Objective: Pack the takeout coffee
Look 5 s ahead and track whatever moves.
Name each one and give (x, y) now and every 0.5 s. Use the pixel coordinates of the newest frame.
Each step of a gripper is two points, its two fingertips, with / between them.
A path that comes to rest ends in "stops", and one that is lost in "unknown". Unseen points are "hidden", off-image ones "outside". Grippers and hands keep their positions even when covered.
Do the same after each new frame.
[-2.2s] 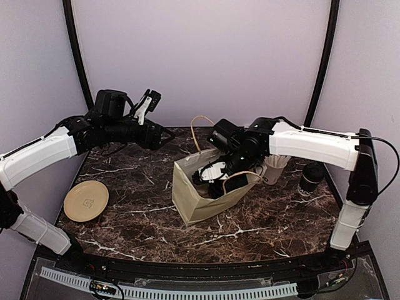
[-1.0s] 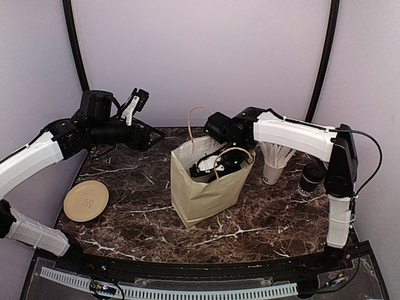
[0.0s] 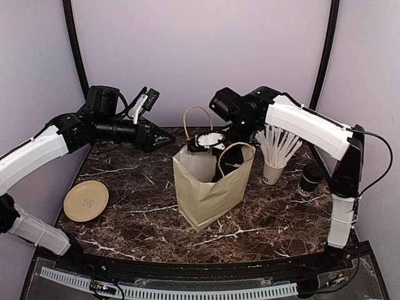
paper bag with handles: (211, 182) (213, 180) (214, 178) (213, 177) (212, 175) (210, 172) (210, 175) (220, 198) (216, 219) (215, 196) (209, 175)
black lidded coffee cup: hidden hidden (221, 186) hidden hidden hidden hidden (224, 195) (225, 212) (224, 197) hidden
brown cardboard cup carrier: hidden hidden hidden hidden hidden hidden hidden (208, 196) (208, 206) (208, 199) hidden
robot's left gripper: (164, 133)/(175, 140) (188, 124)/(198, 128) (205, 109)/(205, 109) (201, 102)/(204, 104) (186, 103)/(199, 109) (205, 114)/(206, 115) (215, 116)/(215, 117) (219, 172)/(219, 172) (224, 191)/(224, 192) (219, 144)/(219, 144) (197, 120)/(202, 123)
robot's right gripper: (217, 180)/(216, 155) (221, 168)/(221, 142) (234, 152)/(237, 124) (244, 135)/(248, 108) (267, 134)/(275, 113) (280, 128)/(291, 110) (280, 126)/(292, 109) (280, 134)/(292, 117) (286, 137)/(299, 121) (315, 153)/(332, 141) (312, 175)/(327, 164)

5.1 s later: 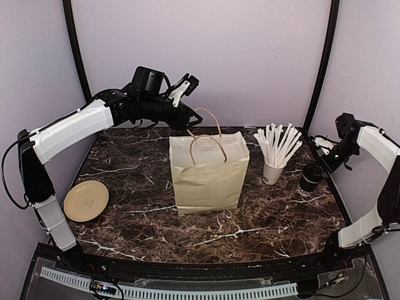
black lidded coffee cup: (311, 179) (311, 179) (311, 179) (307, 181) (285, 191) (262, 201) (231, 212) (198, 223) (195, 222) stops
robot's left gripper: (194, 115)/(202, 121) (190, 104)/(203, 113) (183, 102)/(196, 111) (179, 103)/(193, 113) (176, 103)/(190, 113) (161, 97)/(179, 107) (146, 91)/(166, 99) (136, 91)/(156, 100) (137, 97)/(156, 107) (141, 118)/(155, 130) (176, 177)/(176, 202)
robot's right gripper: (312, 176)/(326, 165) (309, 175)/(321, 165) (307, 170)/(319, 162) (309, 172)/(319, 165) (302, 173)/(310, 162) (269, 197)/(268, 180) (229, 224)/(220, 204) (197, 228)/(191, 208) (194, 229)/(188, 208) (195, 225)/(187, 198) (247, 182)/(239, 151)

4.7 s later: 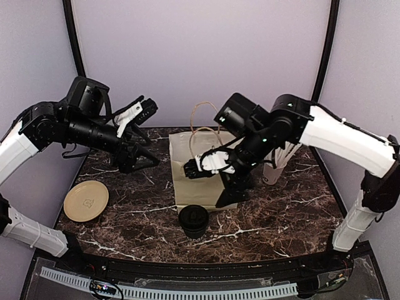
paper bag with handles: (208, 171) (208, 171) (208, 171) (208, 171) (208, 171) (208, 171) (208, 171) (208, 171) (208, 171) (218, 170) (227, 171)
black lidded coffee cup: (194, 222) (194, 222) (194, 222) (194, 222) (194, 222) (196, 222) (196, 221) (181, 200) (163, 166) (166, 133) (179, 120)
robot's left gripper: (151, 143)/(158, 162) (190, 197)/(187, 222) (197, 201)/(195, 227) (195, 204)/(194, 228) (195, 206)/(194, 227) (197, 207)/(195, 230) (197, 205)/(195, 227) (180, 178)/(180, 204) (145, 148)/(150, 174) (137, 98)/(149, 123) (163, 106)/(174, 132)
robot's right gripper: (217, 207)/(208, 177) (261, 171)/(258, 144) (268, 164)/(268, 139) (267, 167)/(267, 142) (266, 168)/(266, 143) (266, 168)/(266, 143) (257, 141)/(262, 120) (227, 125)/(231, 108) (212, 117)/(213, 116) (225, 115)/(225, 115) (229, 125)/(230, 124)

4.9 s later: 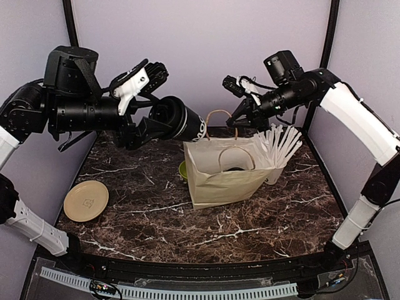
paper bag with handles: (227, 170) (228, 181) (229, 192) (230, 203) (230, 210) (228, 212) (226, 214) (225, 214) (225, 214) (224, 212) (223, 206)
black lidded coffee cup: (179, 120) hidden hidden hidden (219, 209) (215, 209) hidden hidden hidden hidden hidden
black lidded coffee cup: (234, 180) (237, 186) (240, 192) (243, 197) (242, 203) (240, 206) (239, 207) (239, 208) (238, 208) (238, 206) (238, 202)
robot's left gripper: (158, 102)/(169, 128) (193, 130)/(200, 158) (216, 166)/(218, 194) (218, 178)/(217, 207) (224, 199)/(217, 227) (221, 204)/(211, 228) (211, 201)/(203, 224) (214, 195)/(208, 218) (210, 195)/(205, 217) (211, 192)/(207, 214) (210, 187)/(207, 209)
robot's right gripper: (228, 124)/(228, 124) (238, 136)/(238, 135) (241, 149)/(241, 148) (241, 168)/(241, 167) (240, 171)/(239, 170) (238, 178)/(237, 178) (237, 178)/(237, 177) (232, 180)/(231, 180) (232, 181)/(232, 181) (232, 181)/(232, 181) (229, 182)/(229, 182)

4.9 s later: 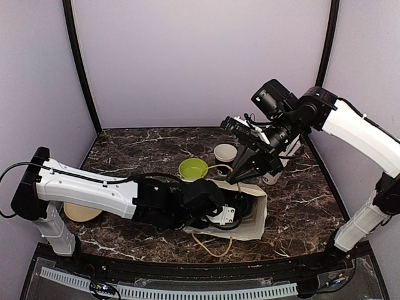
paper bag with handles: (223, 209) (223, 197) (225, 186) (224, 190) (225, 194) (230, 193) (231, 192) (231, 192) (230, 192) (231, 190) (233, 187)
black lidded coffee cup: (238, 204) (239, 198) (240, 192) (238, 200) (239, 208) hidden hidden hidden (242, 206) hidden hidden
robot's left gripper: (210, 188)/(207, 210) (209, 182)/(207, 204) (212, 176)/(211, 197) (212, 176)/(213, 197) (214, 183)/(215, 202) (218, 183)/(220, 202) (225, 182)/(227, 200) (224, 181)/(227, 200) (224, 168)/(230, 195) (223, 142)/(232, 172) (201, 104)/(219, 134)
robot's right gripper: (229, 182)/(229, 182) (240, 172)/(227, 155) (268, 138)/(261, 121) (275, 137)/(269, 122) (275, 138)/(268, 123) (273, 141)/(267, 127) (271, 142)/(265, 129) (272, 142)/(266, 129) (271, 141)/(266, 129) (266, 139)/(261, 128) (261, 136)/(261, 126)

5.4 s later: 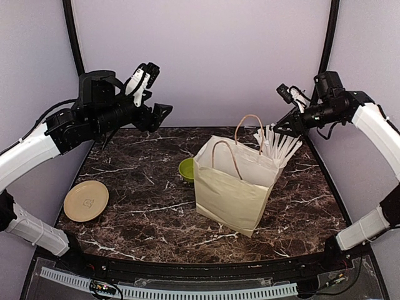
paper bag with handles: (234, 184) (234, 184) (234, 184) (234, 184) (234, 184) (234, 184) (236, 184) (245, 186) (252, 187) stops
white wrapped straw: (273, 154) (276, 133) (280, 112) (283, 94) (276, 92) (269, 103) (258, 135) hidden hidden hidden hidden
robot's left gripper: (152, 95)/(172, 109) (152, 101)/(172, 114) (153, 102)/(173, 114) (157, 101)/(178, 113) (156, 98)/(177, 109) (156, 98)/(176, 109) (151, 98)/(172, 110) (150, 102)/(171, 114) (150, 108)/(171, 121) stops
robot's right gripper: (274, 129)/(278, 125) (268, 133)/(270, 132) (273, 114)/(274, 114) (306, 60)/(307, 60) (303, 70)/(303, 70) (307, 54)/(306, 53) (271, 111)/(271, 110) (241, 164)/(241, 163) (239, 156)/(236, 141) (281, 113)/(285, 105) (283, 128)/(291, 124)

